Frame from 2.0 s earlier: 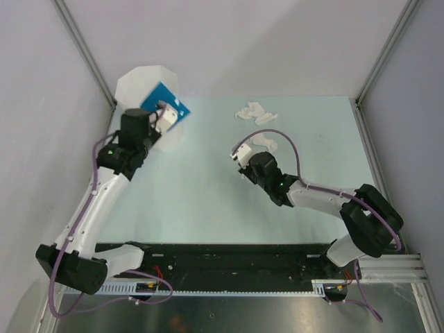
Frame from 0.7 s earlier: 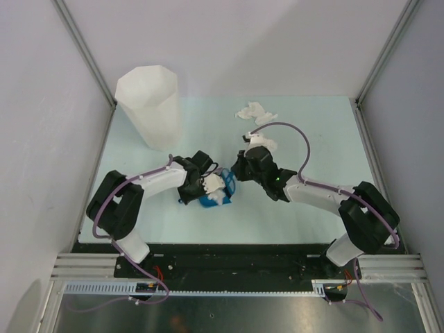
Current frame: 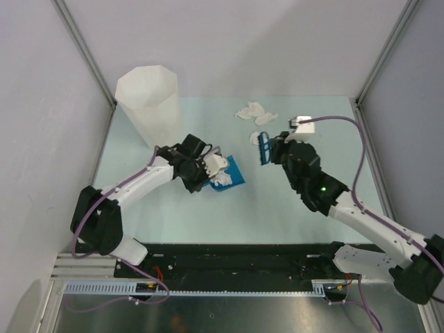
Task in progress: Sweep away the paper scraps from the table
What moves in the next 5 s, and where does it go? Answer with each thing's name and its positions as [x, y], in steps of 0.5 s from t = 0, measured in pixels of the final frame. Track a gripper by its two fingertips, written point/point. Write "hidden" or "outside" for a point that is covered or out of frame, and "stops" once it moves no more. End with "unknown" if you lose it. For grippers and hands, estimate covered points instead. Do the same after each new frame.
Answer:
blue dustpan: [224, 175] [177, 89] [127, 53] [126, 63] [127, 54] [124, 35] [153, 78] [180, 121] [189, 148] [191, 159] [195, 177]
blue hand brush: [266, 148] [286, 155] [288, 161] [286, 164] [286, 159] [282, 132] [259, 143] hidden hidden hidden [275, 153]
crumpled white paper scrap: [221, 178] [180, 100] [131, 60] hidden hidden hidden hidden hidden hidden hidden hidden
long white paper scrap: [264, 142] [264, 142] [264, 142] [264, 142] [264, 142] [261, 144] [248, 163] [239, 175] stops
large white paper scrap: [250, 111] [250, 111] [250, 111] [250, 111] [250, 111] [250, 111] [250, 111] [250, 111] hidden hidden [257, 157]
small white paper scrap: [266, 119] [266, 119] [266, 119] [266, 119] [266, 119] [266, 119] [266, 119] hidden hidden hidden [270, 143]
robot's left gripper: [199, 189]/[199, 189] [162, 115]/[162, 115] [104, 75]/[104, 75] [106, 82]/[106, 82] [105, 72]/[105, 72] [90, 55]/[90, 55] [146, 121]/[146, 121] [159, 144]/[159, 144] [167, 172]/[167, 172] [168, 179]/[168, 179] [170, 192]/[170, 192]
robot's right gripper: [274, 139]/[274, 139] [297, 145]/[297, 145] [295, 151]/[295, 151] [291, 153]/[292, 153] [289, 152]/[290, 152] [284, 125]/[284, 125] [256, 142]/[256, 141] [251, 125]/[251, 125] [255, 95]/[256, 94] [246, 131]/[246, 131] [249, 150]/[250, 150]

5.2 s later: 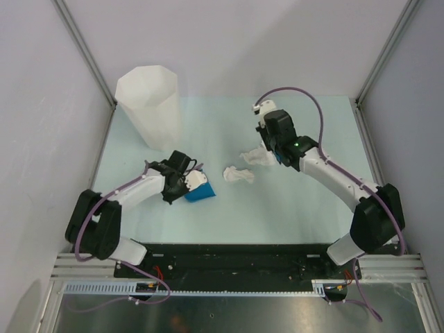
blue dustpan: [198, 188] [204, 181] [208, 180] [211, 177] [215, 174] [202, 168] [174, 158] [170, 162] [185, 177] [188, 185] [194, 182]
blue hand brush: [275, 153] [267, 180] [245, 176] [234, 165] [248, 151] [235, 155] [202, 168] [202, 171] [217, 165] [209, 169] hidden
long white paper scrap: [239, 175] [238, 175] [237, 175] hidden [197, 182] [197, 182] [197, 182] [204, 179] [213, 176] [206, 182] [203, 180]
robot's left gripper: [171, 198]/[171, 198] [178, 187]/[178, 187] [184, 185]/[185, 185] [188, 185]/[188, 186] [189, 188]/[189, 188] [178, 172]/[178, 172] [139, 173]/[139, 174] [144, 181]/[144, 181] [159, 194]/[159, 194] [161, 199]/[161, 199] [168, 198]/[168, 198]
robot's right gripper: [269, 137]/[270, 137] [272, 166]/[272, 166] [238, 161]/[239, 161] [234, 156]/[234, 156] [252, 138]/[252, 138] [250, 132]/[250, 132] [193, 156]/[193, 156] [217, 160]/[217, 160] [236, 144]/[236, 144] [227, 150]/[227, 150] [205, 159]/[205, 159]

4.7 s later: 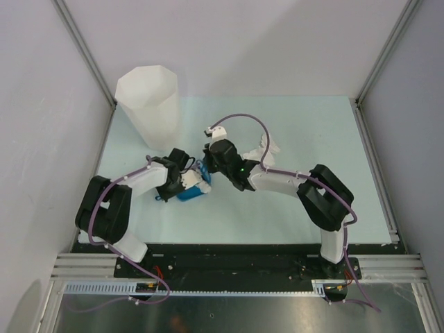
blue dustpan: [189, 188] [199, 176] [203, 145] [197, 116] [178, 84] [134, 62] [115, 65] [129, 70] [130, 61] [130, 75] [178, 141]
blue hand brush: [205, 171] hidden hidden hidden hidden hidden hidden hidden hidden hidden [277, 169]
long white paper scrap: [202, 185] [205, 174] [206, 148] [201, 121] [191, 94] hidden [113, 67] hidden hidden hidden hidden
large white paper scrap: [257, 157] hidden [257, 157] [257, 157] [257, 157] [257, 157] [257, 157] [257, 157] [257, 157] hidden [240, 179]
robot's left gripper: [163, 198]/[163, 198] [174, 196]/[174, 196] [179, 166]/[179, 166] [175, 139]/[175, 139] [159, 111]/[159, 111] [114, 94]/[114, 94] [100, 88]/[100, 88] [116, 89]/[116, 89] [109, 79]/[109, 79] [108, 103]/[108, 103] [162, 142]/[162, 142]
robot's right gripper: [206, 159]/[207, 159] [217, 146]/[218, 146] [263, 111]/[263, 111] [272, 130]/[273, 130] [275, 131]/[276, 131] [273, 135]/[274, 135] [273, 137]/[273, 137] [273, 139]/[273, 139] [264, 141]/[265, 141] [240, 168]/[241, 167] [270, 148]/[271, 148]

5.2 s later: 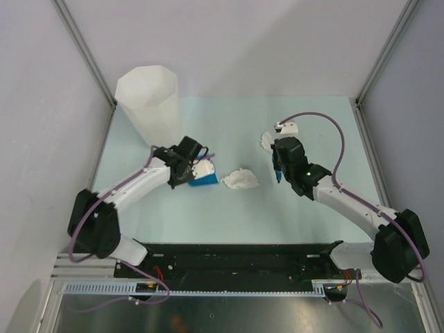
blue dustpan: [201, 174] [202, 192] [212, 184] [219, 162] [200, 109] [151, 52] [125, 51] [124, 60] [123, 58] [128, 61] [175, 138]
blue hand brush: [277, 169] [257, 179] [229, 177] [253, 153] [282, 141] [280, 152] [276, 156] [275, 157] [279, 152] hidden hidden
large white paper scrap: [240, 179] [235, 180] [216, 181] [215, 164] [195, 114] [167, 67] hidden hidden hidden hidden hidden
robot's left gripper: [172, 178]/[172, 178] [177, 196]/[177, 196] [185, 194]/[185, 194] [196, 185]/[196, 185] [184, 133]/[184, 133] [131, 78]/[131, 78] [104, 81]/[104, 81] [107, 79]/[107, 79] [104, 77]/[104, 77] [99, 90]/[99, 90] [146, 155]/[146, 155]
robot's right gripper: [279, 154]/[279, 154] [257, 164]/[258, 164] [230, 167]/[230, 167] [250, 142]/[251, 142] [288, 133]/[288, 133] [283, 140]/[283, 140] [276, 145]/[276, 145] [276, 146]/[276, 146] [282, 138]/[283, 138] [275, 126]/[275, 126] [242, 149]/[243, 149]

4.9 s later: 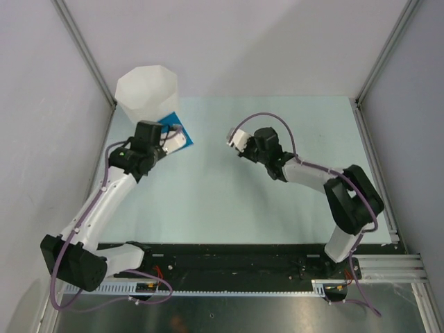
blue dustpan: [172, 134] [197, 170] [210, 184] [215, 182] [215, 155] [212, 113] [158, 65] [122, 56] [126, 55] [142, 34] [212, 132]
blue hand brush: hidden [271, 152] [257, 160] [233, 174] [249, 164] [270, 150] [269, 159] [267, 165] [268, 164] [270, 162] [279, 161]
small white paper scrap: hidden [241, 176] [234, 178] [223, 183] [222, 156] [218, 113] [157, 71] hidden hidden hidden hidden
robot's left gripper: [143, 151]/[143, 151] [173, 188]/[173, 189] [187, 186]/[187, 186] [191, 186]/[191, 186] [197, 182]/[197, 182] [190, 134]/[190, 134] [136, 90]/[136, 90] [102, 73]/[102, 73] [102, 78]/[102, 78] [107, 55]/[107, 55] [186, 143]/[186, 143]
robot's right gripper: [245, 147]/[246, 147] [264, 136]/[265, 135] [269, 155]/[270, 155] [235, 160]/[235, 160] [254, 144]/[255, 144] [276, 137]/[276, 137] [273, 147]/[274, 147] [270, 151]/[270, 151] [270, 154]/[271, 154] [274, 150]/[274, 150] [283, 148]/[284, 148]

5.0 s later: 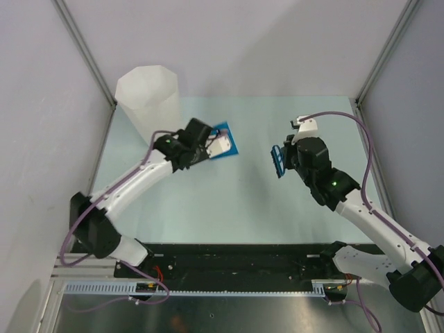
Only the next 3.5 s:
blue dustpan: [219, 142] [208, 161] [206, 170] stops
blue hand brush: [280, 161] [271, 163] [254, 160] [207, 173] stops
robot's left gripper: [188, 153]/[188, 153] [183, 176]/[183, 176] [180, 158]/[193, 177] [152, 172]/[171, 186] [148, 174]/[167, 187] [149, 175]/[168, 188] [151, 180]/[169, 191] [152, 165]/[173, 171]
robot's right gripper: [284, 149]/[284, 149] [276, 154]/[277, 154] [254, 151]/[254, 151] [200, 169]/[200, 168] [195, 190]/[200, 169] [223, 188]/[224, 165] [298, 156]/[321, 157] [314, 161]/[337, 166]

